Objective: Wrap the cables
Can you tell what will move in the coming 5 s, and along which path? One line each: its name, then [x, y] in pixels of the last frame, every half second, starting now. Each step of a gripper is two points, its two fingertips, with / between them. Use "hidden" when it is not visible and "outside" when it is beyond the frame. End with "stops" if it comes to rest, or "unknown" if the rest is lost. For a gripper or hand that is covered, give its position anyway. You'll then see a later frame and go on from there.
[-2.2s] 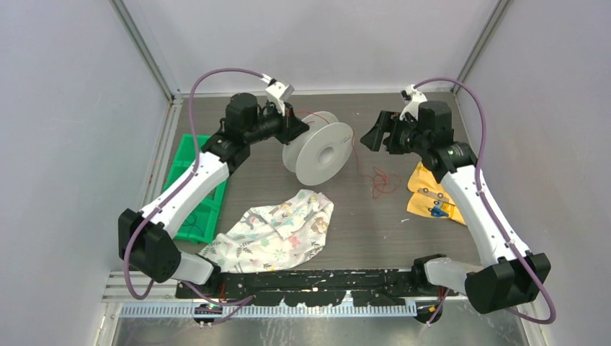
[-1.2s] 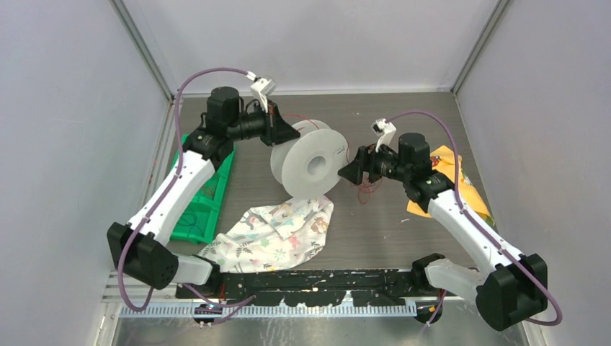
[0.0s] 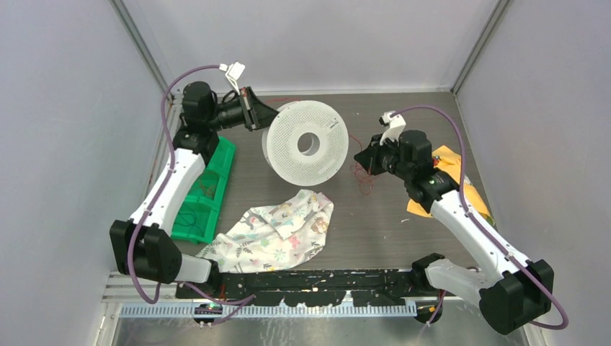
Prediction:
white plastic spool: [305, 142] [302, 110] [291, 115] [282, 126] [274, 123] [265, 96] [249, 64] [245, 57] [243, 59] [237, 62] [235, 71]
thin red cable: [349, 159] [328, 171] [314, 176] [299, 181] [288, 171] [284, 139] [271, 120] [274, 122] [292, 129] [304, 140] [305, 159]
robot's left gripper: [286, 116]/[286, 116] [274, 97]/[274, 97] [259, 108]/[259, 107] [253, 116]/[253, 116] [254, 117]/[255, 117] [233, 83]/[234, 83] [213, 56]/[215, 56] [208, 48]/[210, 47] [208, 50]/[209, 50] [203, 54]/[204, 54] [202, 61]/[204, 60]
robot's right gripper: [356, 157]/[357, 157] [333, 163]/[333, 162] [310, 158]/[310, 158] [290, 171]/[290, 171] [285, 173]/[293, 169] [292, 165]/[310, 149] [283, 151]/[304, 136] [271, 130]/[292, 121] [297, 121]/[298, 121] [306, 123]/[306, 123] [304, 163]/[304, 163]

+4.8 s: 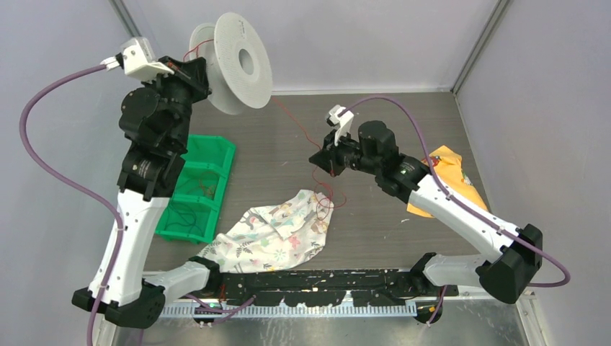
white plastic spool: [231, 63] [245, 87] [267, 121] [284, 153] [288, 162] [286, 137] [282, 117] [280, 108] [281, 106] stops
thin red cable: [308, 156] [297, 167] [305, 161] [318, 149] [325, 154] [312, 157] [302, 160] [296, 158] [299, 155] [302, 147] [301, 152]
robot's left gripper: [199, 58]/[200, 57] [213, 71]/[214, 71] [252, 102]/[254, 102] [274, 130]/[275, 130] [280, 138]/[281, 138] [268, 107]/[269, 108] [260, 91]/[261, 92] [257, 84]/[258, 84] [257, 83]/[258, 84] stops
robot's right gripper: [311, 158]/[311, 158] [285, 179]/[285, 178] [293, 145]/[293, 144] [313, 115]/[313, 114] [324, 132]/[331, 122] [312, 157]/[331, 142] [311, 156]/[330, 144] [318, 159]/[337, 145] [324, 141]/[338, 148] [307, 144]/[311, 156] [302, 148]/[302, 157]

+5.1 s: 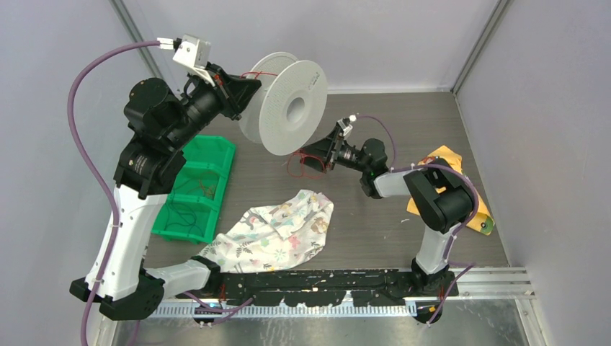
white plastic spool: [283, 103] [281, 102] [272, 97] [229, 74] [242, 81] [254, 103] [271, 130] [288, 159] [298, 156] [291, 137] [258, 94]
thin red cable: [301, 153] [303, 148] [313, 138] [304, 129] [294, 158] [289, 164] [307, 140] [324, 110] [331, 125] [320, 136] [278, 139]
robot's left gripper: [258, 79]/[259, 79] [258, 79]/[259, 79] [245, 75]/[246, 76] [184, 58]/[185, 58] [214, 65]/[215, 65] [238, 95]/[240, 94] [258, 109]/[259, 109] [283, 138]/[284, 139] [296, 164]/[297, 165] [264, 80]/[264, 80] [231, 87]/[231, 87]
robot's right gripper: [300, 151]/[300, 160] [296, 159]/[297, 162] [334, 168]/[334, 169] [366, 160]/[366, 160] [329, 192]/[330, 192] [302, 176]/[302, 175] [318, 104]/[318, 104] [352, 44]/[352, 44] [384, 73]/[385, 73] [357, 128]/[357, 128] [298, 174]/[298, 173]

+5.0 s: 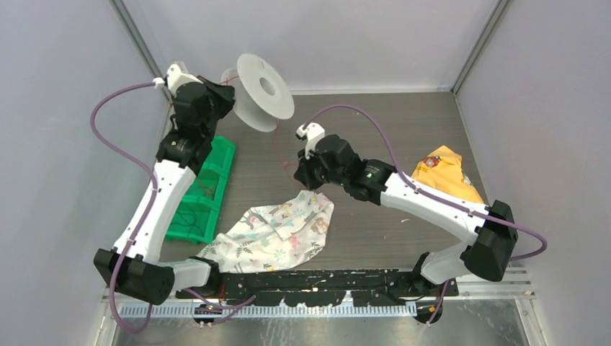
white plastic spool: [257, 93] [269, 132] [289, 149] [304, 167] [299, 116] [288, 117] [275, 126] [270, 127] [271, 128] [275, 133] [282, 133]
thin red cable: [277, 139] [273, 135] [293, 133] [314, 133] [296, 112] [285, 117] [275, 129] [270, 130] [270, 131] [273, 134] [277, 132]
robot's left gripper: [231, 88]/[232, 87] [248, 115]/[249, 115] [277, 131]/[278, 131] [294, 143]/[295, 143] [272, 97]/[272, 97] [261, 107]/[262, 106] [245, 120]/[246, 119] [241, 120]/[241, 119] [243, 120]/[244, 119] [252, 125]/[253, 124] [260, 130]/[261, 129]
robot's right gripper: [297, 174]/[298, 174] [278, 148]/[279, 148] [301, 106]/[302, 106] [330, 87]/[330, 87] [326, 128]/[327, 128] [315, 145]/[315, 145] [295, 147]/[296, 147] [284, 152]/[291, 149] [280, 152]/[281, 151] [273, 154]/[275, 152] [265, 157]/[274, 150]

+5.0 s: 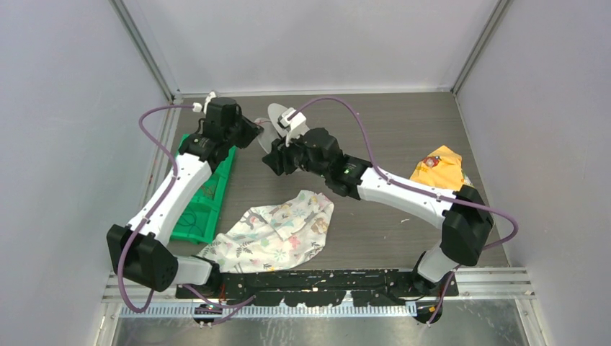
white plastic spool: [283, 133] [274, 124] [277, 120] [285, 108] [290, 97] [291, 98] [290, 97] [281, 106] stops
thin red cable: [278, 132] [269, 123] [272, 119] [279, 108] [284, 97] [285, 97] [285, 97] [278, 107] [273, 113] [276, 110] [275, 108]
robot's left gripper: [261, 129]/[261, 129] [258, 131]/[258, 130] [257, 128]/[258, 127] [248, 101]/[249, 100] [260, 98]/[261, 97] [262, 99]/[263, 98] [260, 98]/[261, 97] [252, 106]/[252, 105] [249, 112]/[249, 111] [253, 110]/[254, 109] [253, 110]/[254, 109]
robot's right gripper: [265, 157]/[274, 150] [260, 158]/[278, 147] [272, 153]/[293, 141] [352, 111]/[376, 117] [341, 108]/[345, 122] [317, 102]/[319, 112] [319, 113]/[319, 113] [305, 132]/[306, 132] [298, 133]/[298, 133] [297, 132]/[298, 133] [295, 132]/[303, 136]

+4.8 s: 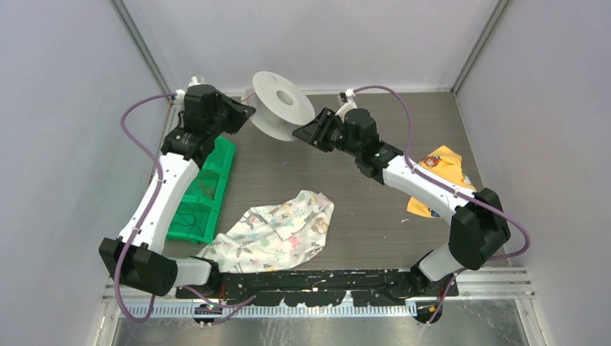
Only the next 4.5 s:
white plastic spool: [279, 106] [280, 111] [306, 121] [332, 138] [346, 150] [355, 155] [363, 157] stops
thin red cable: [275, 107] [275, 111] [300, 120] [327, 136] hidden hidden hidden hidden hidden hidden
robot's left gripper: [253, 110]/[254, 110] [255, 114]/[256, 113] [270, 115]/[271, 115] [308, 137]/[308, 137] [330, 145]/[330, 145] [329, 148]/[333, 141] [319, 157]/[331, 148] [293, 134]/[308, 127] [234, 142]/[258, 136] [215, 153]/[241, 143]
robot's right gripper: [295, 132]/[302, 136] [298, 133]/[311, 139] [355, 142]/[377, 150] [377, 149]/[401, 160] [379, 153]/[403, 164] [378, 153]/[401, 165] [378, 154]/[401, 165] [377, 150]/[402, 164] [386, 144]/[413, 158] [388, 138]/[414, 154]

